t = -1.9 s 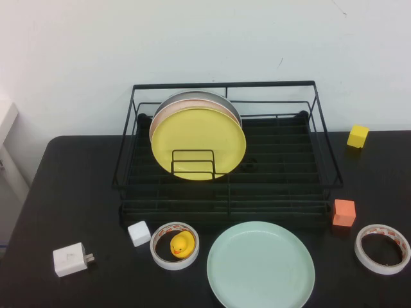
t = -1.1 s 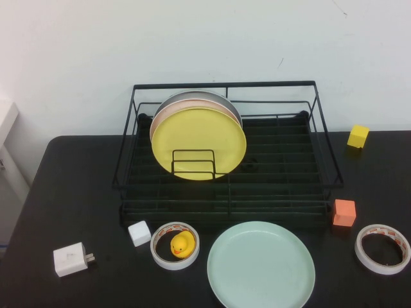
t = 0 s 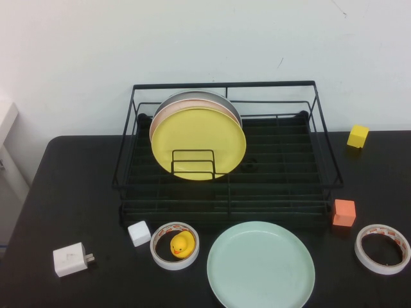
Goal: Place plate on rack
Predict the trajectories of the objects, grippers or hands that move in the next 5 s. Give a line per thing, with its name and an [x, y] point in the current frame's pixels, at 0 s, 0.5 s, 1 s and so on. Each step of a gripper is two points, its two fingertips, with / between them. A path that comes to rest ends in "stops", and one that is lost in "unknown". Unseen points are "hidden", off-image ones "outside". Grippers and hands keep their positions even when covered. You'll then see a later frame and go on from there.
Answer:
mint green plate: [261, 268] [261, 268] [261, 268] [261, 268] [261, 268] [261, 268] [261, 268] [261, 268] [261, 268] [249, 268] [246, 268]
robot's right gripper: outside outside outside outside outside [390, 275]/[390, 275] [352, 272]/[352, 272] [318, 276]/[330, 279] [304, 274]/[320, 276] [293, 266]/[299, 268] [289, 264]/[289, 264]

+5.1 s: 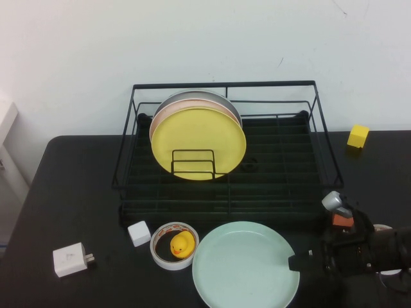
mint green plate: [246, 268] [246, 268] [246, 268] [246, 268] [246, 268] [246, 268] [242, 257] [236, 243] [184, 249] [131, 254] [115, 217]
robot's left gripper: outside outside outside outside outside outside outside outside [60, 294]/[80, 282] [52, 296]/[75, 290] [41, 270]/[44, 270]
robot's right gripper: [290, 264]/[290, 264] [278, 257]/[278, 257] [309, 256]/[309, 256] [285, 272]/[285, 272] [293, 260]/[308, 254] [279, 261]/[294, 255] [283, 268]/[283, 267] [275, 206]/[275, 206] [228, 189]/[228, 188] [194, 192]/[194, 191] [183, 194]/[186, 186]

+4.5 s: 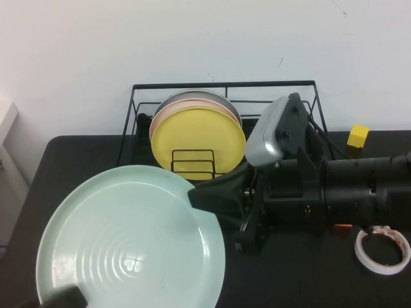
mint green plate: [131, 254] [115, 217] [99, 181] [110, 134] [153, 109] [175, 127] [184, 126] [189, 135] [191, 128] [194, 134] [197, 139]
robot's left gripper: [52, 296]/[75, 290] [41, 270]/[44, 270] [9, 220]/[12, 222] outside [100, 81]/[102, 85] [146, 84]/[147, 87] [161, 86]/[162, 89] [167, 96]/[168, 98] [170, 91]/[171, 93] [169, 74]/[170, 76] [181, 98]/[181, 100]
robot's right gripper: [194, 192]/[194, 191] [183, 194]/[186, 186] [160, 97]/[177, 35] outside outside outside outside outside outside outside outside

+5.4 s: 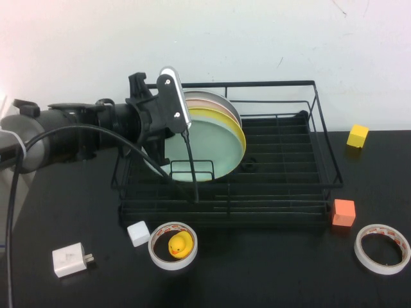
robot's left gripper: [180, 109]/[183, 118] [180, 111]/[193, 136] [164, 112]/[179, 126] [134, 29]/[135, 30] outside outside [19, 203]/[19, 203] [33, 208]/[33, 208] [30, 216]/[30, 216] outside outside

